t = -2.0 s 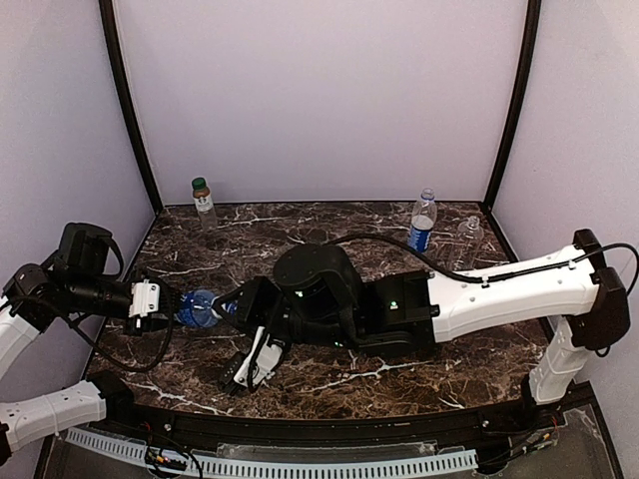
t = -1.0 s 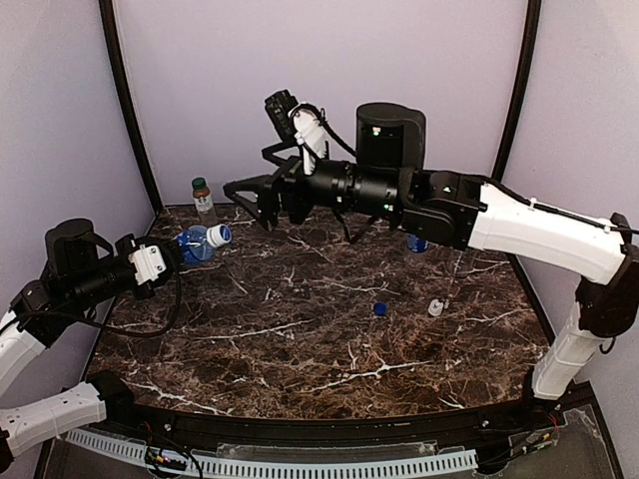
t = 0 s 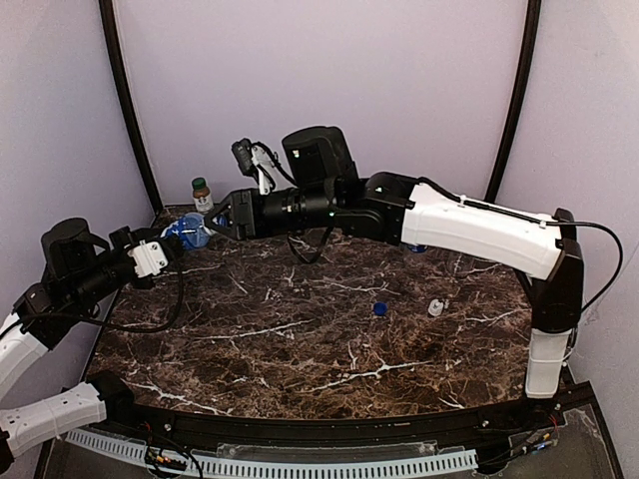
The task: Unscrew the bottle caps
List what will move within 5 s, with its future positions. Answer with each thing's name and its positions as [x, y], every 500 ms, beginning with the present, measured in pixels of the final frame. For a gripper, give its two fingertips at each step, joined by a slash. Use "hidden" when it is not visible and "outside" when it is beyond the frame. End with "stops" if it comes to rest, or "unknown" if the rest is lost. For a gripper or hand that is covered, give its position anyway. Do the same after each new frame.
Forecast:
clear bottle with blue label: [181, 235] [181, 244] [180, 289] [182, 313] [182, 314] [185, 316] [185, 308] [185, 271] [181, 241] [181, 241] [183, 253]
white and blue cap: [218, 222] [218, 234] [218, 291] [225, 320] [225, 322] [227, 321] [225, 306] [223, 263] [220, 230] [220, 230] [223, 248]
robot's left gripper: [169, 227]/[177, 244] [170, 227]/[178, 244] [182, 284]/[182, 303] [183, 304]/[181, 321] [183, 305]/[181, 322] [190, 306]/[188, 324] [186, 306]/[185, 323] [180, 262]/[184, 278] [170, 232]/[177, 246] [171, 233]/[178, 247] [175, 242]/[180, 256]
robot's right gripper: [207, 222]/[223, 221] [210, 224]/[219, 223] [219, 302]/[218, 286] [227, 322]/[218, 316] [227, 324]/[218, 319] [234, 331]/[224, 325] [237, 325]/[206, 289] [219, 223]/[249, 168] [211, 230]/[237, 226] [208, 230]/[224, 229] [215, 247]/[220, 243]

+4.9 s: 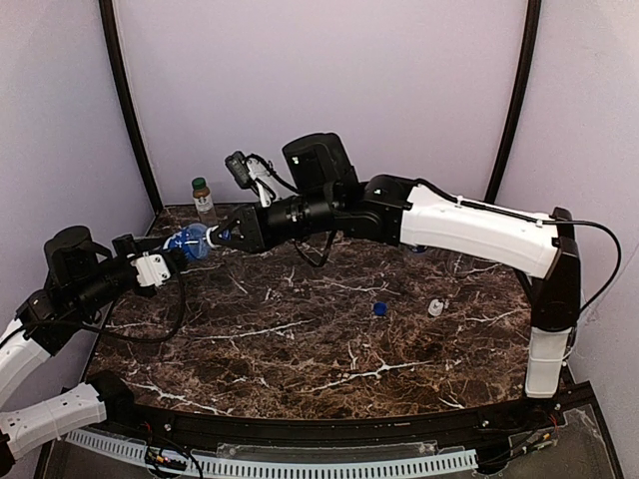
clear bottle with blue label: [182, 243] [191, 319] [190, 267] [181, 275] [184, 284] [185, 288] [185, 288] [214, 279] [349, 223] [360, 233] [360, 234]
white and blue cap: [220, 236] [244, 333] hidden hidden [335, 312] stops
robot's left gripper: [174, 237]/[180, 251] [186, 308]/[185, 323] [182, 269]/[187, 283] [182, 273]/[188, 280] [191, 287]/[195, 296] [194, 291]/[197, 302] [194, 291]/[197, 302] [187, 273]/[200, 309] [173, 267]/[195, 294] [170, 268]/[194, 294] [166, 252]/[192, 274]
robot's right gripper: [214, 239]/[219, 237] [246, 335]/[241, 322] [296, 205]/[303, 196] [335, 311]/[342, 307] [301, 298]/[332, 277] [179, 225]/[194, 190] [182, 251]/[186, 244] [204, 242]/[211, 235] [347, 191]/[356, 188] [354, 204]/[364, 201] [341, 204]/[374, 190]

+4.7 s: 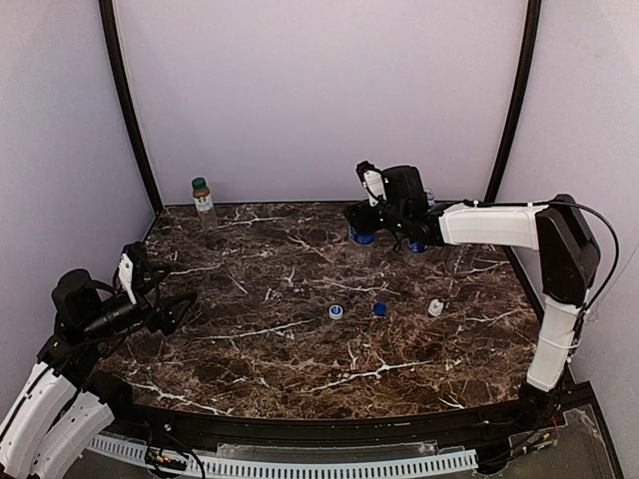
bottle with brown and white label: [205, 206] [205, 206] [205, 206] [204, 208] [203, 211] [198, 211] [186, 210] [186, 221] [182, 223] [172, 223] [164, 220]
green cap: [199, 183] [199, 183] [199, 183] [199, 184] [199, 185] [189, 179] [166, 169] [168, 178] [171, 174] [162, 172] [160, 175]
robot's left gripper: [171, 268]/[194, 294] [159, 193]/[189, 211] [172, 181]/[201, 185] [194, 184]/[219, 184] [199, 189]/[209, 190] [196, 176]/[204, 180] [181, 186]/[183, 197] [176, 185]/[179, 201] [166, 201]/[169, 227] [178, 202]/[176, 221] [183, 213]/[183, 229]
robot's right gripper: [346, 212]/[373, 202] [342, 175]/[376, 160] [326, 174]/[361, 155] [317, 181]/[352, 160] [314, 184]/[348, 161] [272, 207]/[300, 172] [195, 251]/[219, 212] [183, 247]/[195, 228] [171, 254]/[183, 235] [159, 250]/[171, 231] [165, 273]/[186, 237]

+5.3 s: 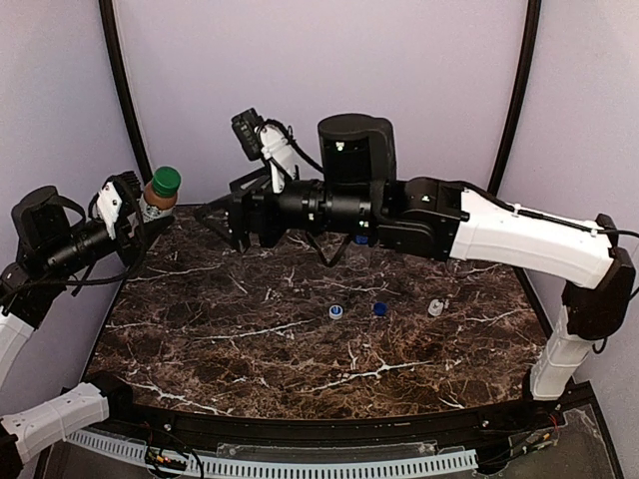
bottle with brown and white label: [155, 207] [139, 187] [137, 185] [139, 185] [140, 185] [144, 208] [150, 260] [156, 270] [163, 258] [166, 229] [166, 211]
green cap: [166, 181] [173, 187] [180, 194] [182, 194] [183, 195] [178, 210] [181, 265] [189, 273] [193, 255] [197, 228] [202, 219]
robot's left gripper: [158, 194]/[172, 217] [138, 166]/[151, 187] [144, 167]/[154, 185] [146, 168]/[156, 185] [147, 167]/[156, 185] [152, 183]/[161, 210] [170, 248]/[169, 278] [172, 259]/[171, 289] [177, 245]/[179, 276] [174, 208]/[182, 236] [171, 189]/[181, 212]
robot's right gripper: [198, 216]/[231, 190] [180, 191]/[212, 185] [173, 190]/[195, 190] [173, 192]/[189, 194] [176, 193]/[187, 194] [170, 213]/[181, 197] [185, 283]/[178, 261] [195, 281]/[179, 261] [197, 279]/[201, 208] [202, 190]/[236, 181] [192, 215]/[212, 213]

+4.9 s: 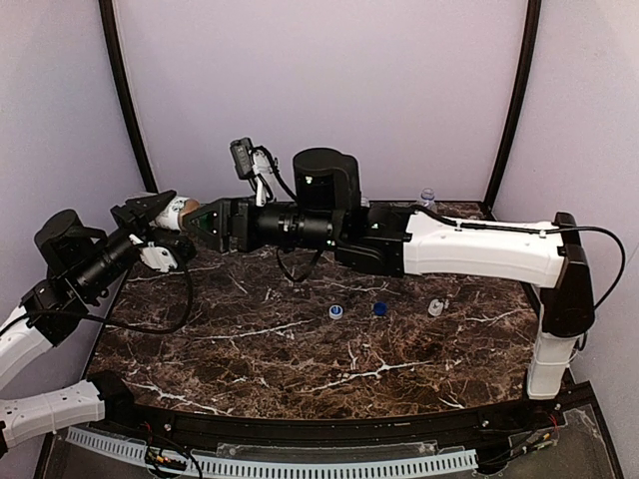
bottle with brown and white label: [166, 212] [165, 211] [172, 247] [183, 291] [188, 279] [187, 276] [186, 273] [185, 272] [184, 272] [220, 255] [274, 246]
green cap: [203, 220] [200, 217] [210, 245] [224, 281] hidden [284, 344] stops
robot's left gripper: [174, 193]/[183, 216] [168, 187]/[179, 209] [181, 232]/[184, 260] [186, 263]/[189, 291] [189, 253]/[198, 275] [199, 264]/[203, 286] [197, 261]/[199, 285] [198, 259]/[199, 284] [196, 256]/[197, 281] [188, 238]/[196, 287] [137, 238]/[168, 257]
robot's right gripper: [186, 220]/[213, 215] [196, 213]/[208, 212] [202, 273]/[207, 250] [246, 239]/[251, 217] [294, 337]/[303, 327] [265, 325]/[293, 297] [208, 228]/[223, 175] [177, 247]/[184, 221] [174, 238]/[178, 221] [186, 235]/[194, 220] [276, 220]/[286, 213]

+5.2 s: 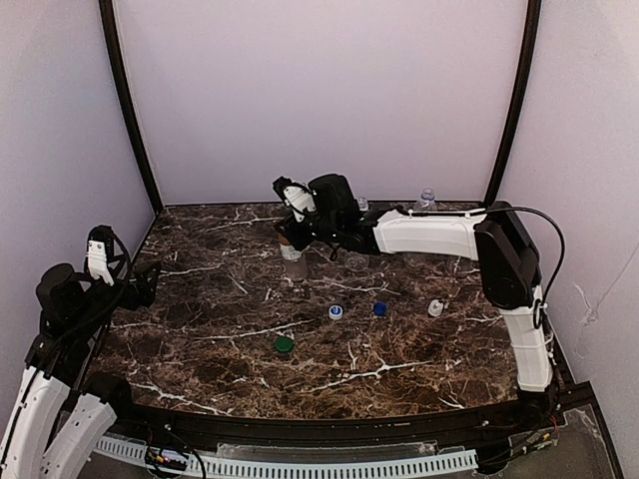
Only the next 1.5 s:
robot's left gripper: [125, 257]/[160, 263] [121, 257]/[156, 261] [121, 257]/[155, 261] [105, 265]/[142, 265]
robot's right gripper: [277, 227]/[287, 220] [277, 233]/[292, 221] [279, 219]/[309, 195] [459, 199]/[499, 202]

